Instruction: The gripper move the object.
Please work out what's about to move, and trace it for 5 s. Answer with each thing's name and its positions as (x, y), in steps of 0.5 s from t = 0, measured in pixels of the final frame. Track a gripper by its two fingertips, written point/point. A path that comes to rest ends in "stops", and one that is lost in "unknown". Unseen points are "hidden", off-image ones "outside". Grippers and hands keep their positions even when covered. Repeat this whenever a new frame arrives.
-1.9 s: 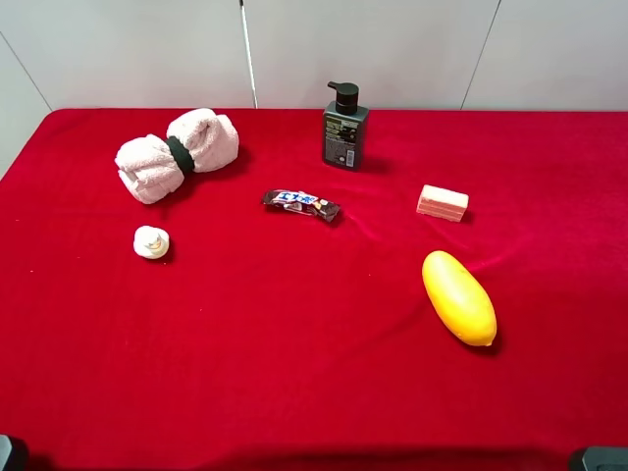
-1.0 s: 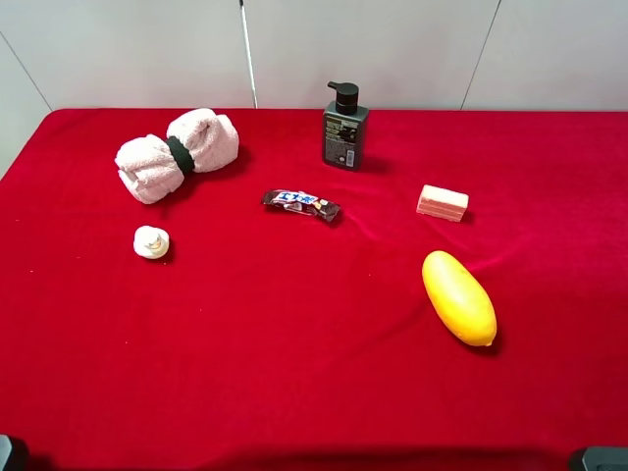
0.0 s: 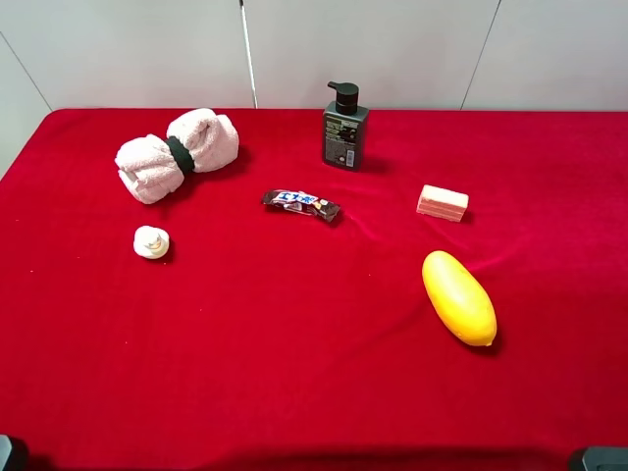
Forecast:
black robot gripper: outside outside outside outside (69, 108)/(77, 98) (154, 74)/(163, 65) (224, 65)/(232, 58) (281, 70)/(288, 65) (296, 103)/(301, 97) (315, 111)/(321, 102) (331, 125)/(338, 107)

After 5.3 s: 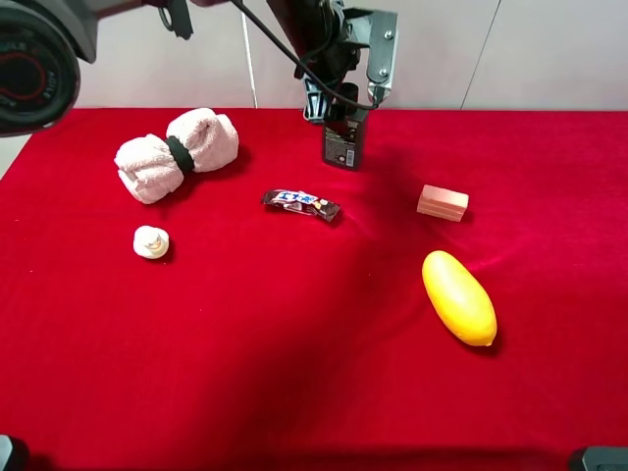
dark pump bottle: (344, 129) (344, 129) (344, 129) (343, 129) (337, 131) (334, 131) (333, 129) (332, 128) (326, 121) (318, 111) (335, 102)
black robot gripper: (339, 133)/(346, 110) (343, 142)/(350, 116) (340, 150)/(348, 122) (334, 161)/(343, 130) (329, 165)/(339, 133) (328, 161)/(338, 133) (329, 155)/(337, 132) (330, 149)/(336, 132) (325, 138)/(330, 122) (315, 122)/(321, 108) (333, 113)/(338, 98)

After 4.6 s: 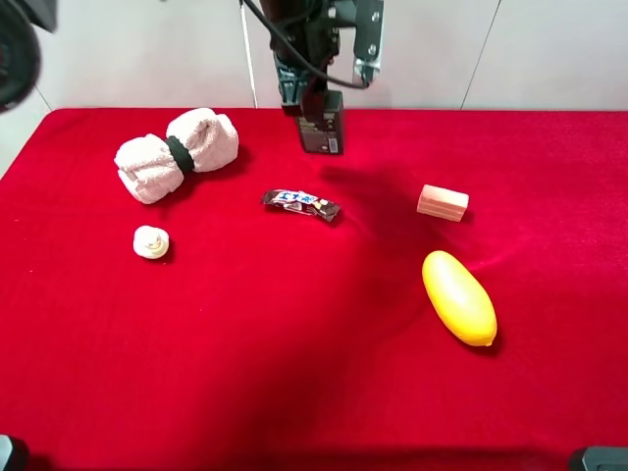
dark pump bottle: (317, 110) (337, 101) (358, 92) (368, 98) (337, 161) (309, 227) (307, 254) (304, 262) (301, 266) stops
black robot gripper: (314, 121)/(320, 106) (335, 112)/(340, 97) (357, 103)/(361, 88) (368, 109)/(371, 93) (341, 172)/(341, 153) (317, 240)/(316, 220) (317, 276)/(315, 257) (314, 288)/(312, 269) (311, 292)/(309, 273) stops

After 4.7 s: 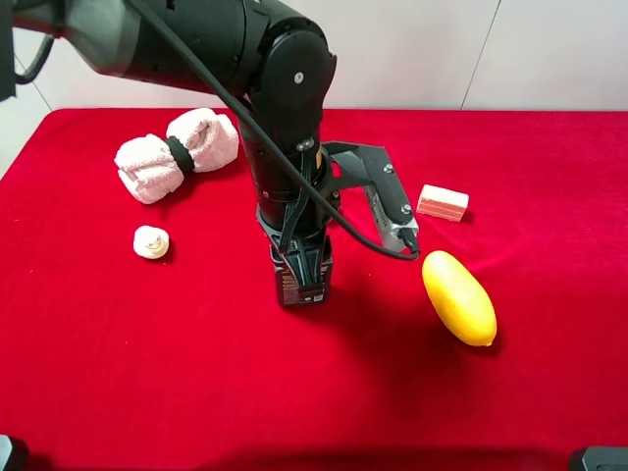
black robot gripper: (310, 292)/(308, 273) (313, 296)/(311, 269) (315, 300)/(313, 266) (311, 295)/(311, 259) (293, 266)/(304, 231) (230, 260)/(238, 224) (145, 296)/(106, 214) (87, 337)/(41, 258) (42, 372)/(17, 330) (4, 380)/(0, 373) outside

